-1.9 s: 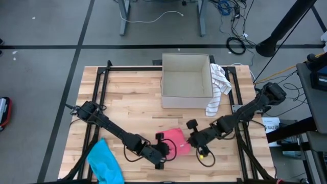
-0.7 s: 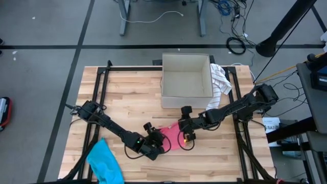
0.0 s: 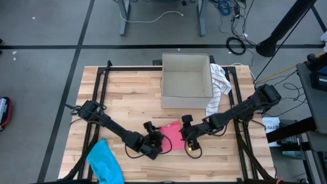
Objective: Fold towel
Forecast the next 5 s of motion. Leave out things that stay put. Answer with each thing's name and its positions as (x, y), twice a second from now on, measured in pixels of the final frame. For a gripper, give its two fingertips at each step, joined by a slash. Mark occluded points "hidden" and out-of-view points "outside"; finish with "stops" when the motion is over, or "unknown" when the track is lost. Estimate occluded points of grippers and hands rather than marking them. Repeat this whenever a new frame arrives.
pink towel: (170, 136) (169, 136) (165, 135) (163, 134) (165, 134) (161, 128) (158, 123) (155, 118) stops
robot's left gripper: (161, 128)/(164, 136) (162, 134)/(163, 143) (152, 144)/(152, 154) (163, 136)/(162, 145) (167, 134)/(166, 141) (156, 124)/(155, 131) (156, 113)/(155, 120) (148, 118)/(147, 125) (123, 140)/(121, 148) (113, 156)/(112, 165) (110, 165)/(108, 174)
robot's right gripper: (181, 139)/(179, 132) (177, 145)/(175, 139) (165, 134)/(164, 127) (177, 145)/(175, 138) (189, 152)/(186, 144) (192, 154)/(190, 147) stops

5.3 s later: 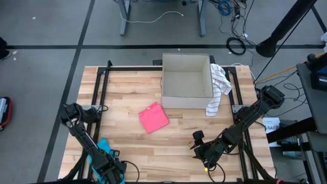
blue towel: (106, 164) (132, 153) (158, 142) (158, 142) (159, 142) (174, 130) (184, 122) (183, 120) (187, 110) (181, 108) (179, 109)
robot's left gripper: (116, 165)/(114, 173) (153, 144)/(151, 151) (170, 128)/(169, 135) (171, 134)/(169, 141) (171, 134)/(170, 141) (176, 133)/(175, 142) (179, 130)/(178, 140) (180, 128)/(180, 137) (180, 117)/(181, 126) (179, 110)/(181, 118) (184, 111)/(185, 119)
robot's right gripper: (193, 157)/(190, 149) (193, 157)/(190, 150) (190, 151)/(188, 144) (185, 143)/(184, 137) (183, 137)/(183, 137) (187, 116)/(187, 116) (196, 102)/(196, 102) (194, 100)/(194, 100) (189, 97)/(189, 97) (187, 94)/(187, 94) (182, 96)/(182, 96)

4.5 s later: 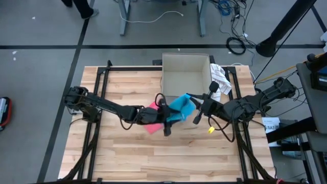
blue towel: (181, 108) (179, 109) (178, 111) (178, 110) (178, 110) (178, 110) (178, 110) (178, 111) (176, 120) (172, 137) (176, 133)
robot's left gripper: (179, 110)/(181, 118) (184, 111)/(185, 119) (180, 121)/(181, 129) (176, 128)/(177, 137) (171, 116)/(174, 124) (172, 114)/(175, 121) (175, 115)/(177, 120) (175, 118)/(175, 119) (164, 127)/(164, 127) (151, 130)/(151, 130) (161, 110)/(161, 110)
robot's right gripper: (187, 94)/(187, 94) (182, 96)/(182, 96) (186, 92)/(186, 92) (186, 92)/(186, 92) (186, 92)/(186, 92) (186, 93)/(186, 93) (186, 93)/(186, 93) (187, 95)/(187, 95) (192, 108)/(192, 108) (206, 134)/(206, 134) (201, 111)/(201, 111)

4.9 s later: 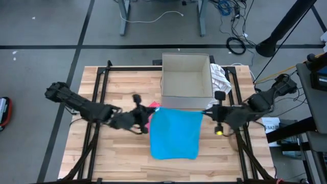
robot's left gripper: (158, 108)/(158, 108) (162, 117)/(162, 117) (161, 133)/(161, 133) (161, 137)/(161, 137) (162, 134)/(162, 134) (154, 139)/(154, 139) (157, 145)/(156, 146) (161, 147)/(157, 151) (162, 148)/(158, 153) (176, 152)/(173, 158) (187, 149)/(185, 156)
robot's right gripper: (202, 112)/(202, 112) (199, 119)/(199, 119) (199, 134)/(199, 134) (199, 144)/(199, 144) (199, 148)/(199, 148) (198, 149)/(198, 149) (199, 149)/(199, 149) (200, 152)/(198, 147) (199, 152)/(197, 148) (194, 151)/(194, 151) (187, 150)/(187, 150)

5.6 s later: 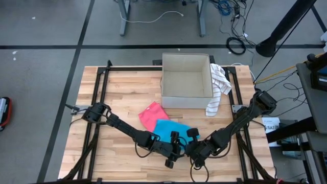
blue towel: (175, 136) (174, 136) (174, 136) (174, 136) (174, 138) (176, 146) (175, 153) (170, 149) (169, 147) stops
robot's left gripper: (186, 145)/(185, 154) (186, 145)/(186, 146) (185, 143)/(185, 143) (185, 143)/(185, 143) (185, 145)/(185, 145) (182, 163)/(182, 163) (177, 171)/(177, 171) (172, 157)/(172, 157) (164, 147)/(164, 147) (162, 144)/(163, 147) (157, 140)/(160, 145)
robot's right gripper: (186, 148)/(186, 148) (186, 147)/(186, 147) (197, 148)/(196, 140) (197, 144)/(196, 138) (196, 138)/(196, 137) (202, 155)/(202, 155) (198, 161)/(198, 161) (191, 151)/(191, 151) (185, 143)/(185, 143) (182, 138)/(182, 137) (180, 135)/(179, 129)

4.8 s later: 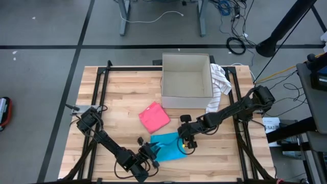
blue towel: (169, 147) (168, 147) (168, 146) (168, 146) (168, 146) (167, 145) (165, 141) (163, 133) (161, 126) (157, 116) (152, 105)
robot's left gripper: (159, 142)/(162, 146) (156, 139)/(159, 143) (155, 138)/(159, 143) (152, 133)/(155, 137) (163, 153)/(163, 159) (164, 154)/(163, 164) (162, 151)/(162, 154) (163, 140)/(163, 140) (160, 121)/(160, 121) (150, 102)/(150, 103) (145, 91)/(145, 91)
robot's right gripper: (180, 137)/(180, 133) (182, 142)/(180, 136) (178, 146)/(176, 141) (178, 144)/(176, 138) (184, 156)/(180, 151) (182, 156)/(178, 149) (180, 151)/(180, 150) (177, 149)/(177, 149) (169, 136)/(169, 136) (162, 121)/(162, 121) (160, 106)/(160, 106)

